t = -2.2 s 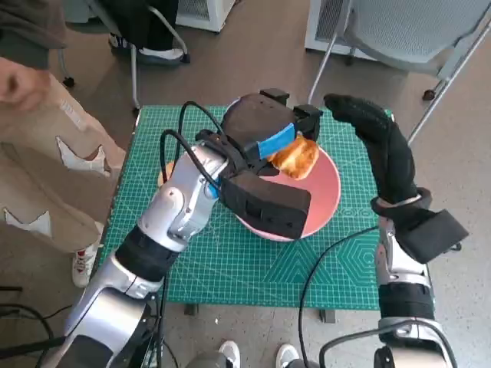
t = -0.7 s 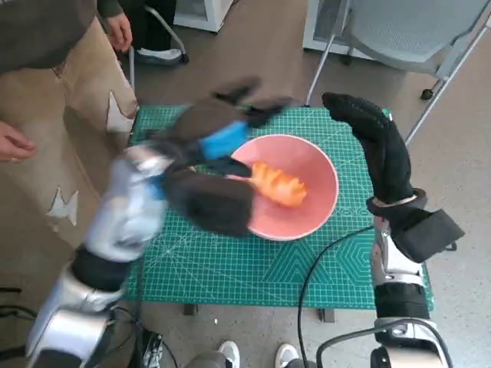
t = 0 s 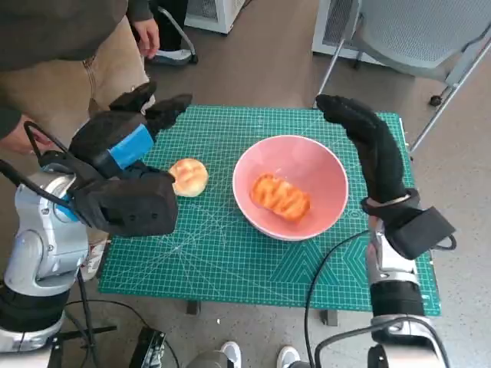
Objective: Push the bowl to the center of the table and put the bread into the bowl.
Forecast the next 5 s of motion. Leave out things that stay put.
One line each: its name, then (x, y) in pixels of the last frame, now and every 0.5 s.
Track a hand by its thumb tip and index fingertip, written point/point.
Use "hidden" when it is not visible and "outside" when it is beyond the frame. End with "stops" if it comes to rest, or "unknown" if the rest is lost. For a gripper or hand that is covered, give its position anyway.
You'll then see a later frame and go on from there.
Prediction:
left robot hand: (173, 178)/(191, 97) (167, 184)/(192, 116) (172, 186)/(195, 124) (178, 187)/(198, 131) (185, 191)/(200, 136) (191, 194)/(202, 142) (190, 196)/(200, 146) (191, 200)/(200, 151) (193, 204)/(199, 156) (192, 200)/(201, 161) (192, 195)/(203, 165)
right robot hand: (349, 134)/(316, 100) (345, 133)/(313, 98) (344, 135)/(311, 101) (353, 133)/(320, 99) (355, 135)/(322, 100) (357, 136)/(325, 102) (357, 135)/(325, 100) (358, 136)/(326, 102) (358, 138)/(327, 103) stops
human hand on the left: (48, 140)/(44, 149) (40, 140)/(40, 150) (41, 138)/(42, 146) (44, 137)/(44, 146) (42, 138)/(41, 146) (40, 138)/(38, 147) (42, 137)/(41, 146) (41, 137)/(40, 145) stops

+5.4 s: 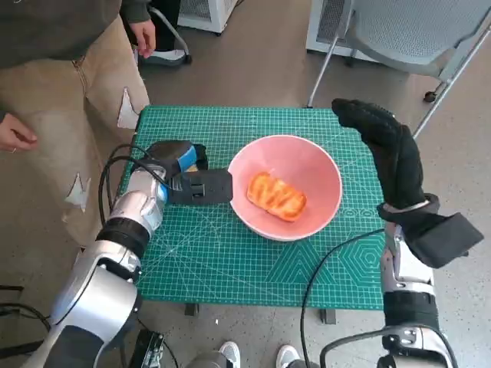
round pale bun: (183, 176) (183, 176) (181, 173) (181, 164) (190, 151) (198, 139) (230, 141) (276, 152) (286, 160) (290, 173) (300, 173)
left robot hand: (192, 192)/(204, 169) (192, 192)/(204, 169) (190, 189)/(202, 167) (190, 179)/(202, 158) (198, 165)/(211, 145) (207, 151)/(220, 132) (237, 153)/(254, 136) (281, 167)/(303, 152) (291, 177)/(314, 162) (285, 187)/(317, 153) (281, 191)/(323, 134)

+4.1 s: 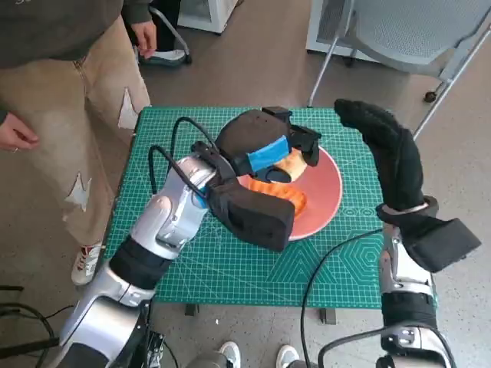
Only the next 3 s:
round pale bun: (286, 162) (291, 176) (298, 174) (294, 174) stops
left robot hand: (291, 179)/(314, 163) (284, 189)/(318, 150) (280, 190)/(320, 128) (271, 166)/(285, 83) (249, 144)/(242, 48) (229, 163)/(232, 69) (223, 163)/(227, 70)
right robot hand: (365, 140)/(335, 103) (368, 139)/(338, 102) (367, 138)/(337, 102) (365, 133)/(334, 95) (358, 121)/(323, 81) (343, 110)/(302, 69) (337, 110)/(294, 72)
human hand on the left: (38, 138)/(37, 146) (40, 139)/(39, 146) (40, 139)/(39, 147) (37, 139)/(36, 147) (28, 139)/(26, 147) (6, 143)/(2, 149) outside
human hand on the right: (154, 47)/(147, 58) (155, 46)/(149, 58) (155, 46)/(148, 57) (154, 46)/(147, 57) (153, 49)/(146, 60) (149, 57)/(141, 70) (130, 62)/(133, 72)

